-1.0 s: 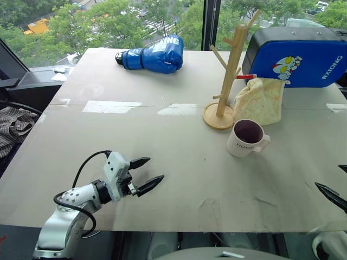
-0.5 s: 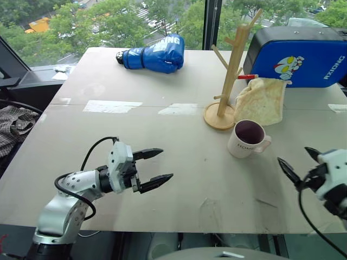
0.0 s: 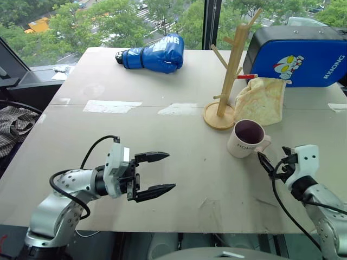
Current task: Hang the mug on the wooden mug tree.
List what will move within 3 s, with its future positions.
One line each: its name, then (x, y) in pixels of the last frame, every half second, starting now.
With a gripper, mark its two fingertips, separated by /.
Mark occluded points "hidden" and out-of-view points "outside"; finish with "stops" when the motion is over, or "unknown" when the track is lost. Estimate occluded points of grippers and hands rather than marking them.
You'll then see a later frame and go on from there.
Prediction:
pale pink mug: (247, 139) (248, 140) (253, 123) (255, 98) (242, 92) (235, 94) (230, 98)
left gripper: (170, 155)/(176, 185) (169, 157)/(175, 188) (164, 136)/(174, 165) (171, 129)/(186, 162) (179, 131)/(200, 167) (163, 122)/(181, 152) (151, 118)/(166, 141)
right gripper: (258, 152)/(282, 147) (259, 142)/(263, 140) (266, 122)/(269, 118) (269, 94)/(271, 89) (255, 86)/(256, 82) (245, 86)/(246, 82) (237, 87)/(239, 82)

